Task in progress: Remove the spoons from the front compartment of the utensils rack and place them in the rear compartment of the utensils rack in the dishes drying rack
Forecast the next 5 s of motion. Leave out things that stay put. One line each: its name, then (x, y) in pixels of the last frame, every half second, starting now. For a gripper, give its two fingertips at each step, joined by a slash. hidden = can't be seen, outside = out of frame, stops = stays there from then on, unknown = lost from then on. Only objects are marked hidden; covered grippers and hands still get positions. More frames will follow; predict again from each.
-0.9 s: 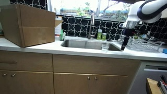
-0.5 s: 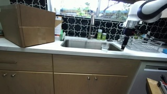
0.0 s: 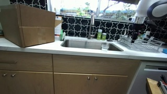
gripper: (132, 39)/(132, 43) (138, 33)/(138, 39) (138, 33)/(138, 38) (138, 32)/(139, 37) (137, 32)/(138, 37) (132, 33)/(134, 37) (129, 35)/(130, 38) (128, 35)/(129, 38) (128, 36)/(129, 38) (129, 36)/(129, 37) (129, 36)/(129, 37)

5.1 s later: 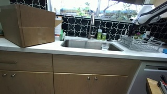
metal spoon: (128, 39) (128, 39) (129, 36) (131, 32) (132, 29) (132, 30) (129, 30) (128, 32) (126, 34) (126, 35) (126, 37)
gripper: (129, 36)/(129, 37) (130, 36)/(130, 36) (131, 31)/(131, 32) (133, 27)/(133, 28) (135, 25)/(135, 26) (134, 26)/(134, 27) (132, 26)/(132, 27) (129, 28)/(129, 29) (128, 31)/(128, 31) (128, 31)/(128, 33) (131, 26)/(129, 30)

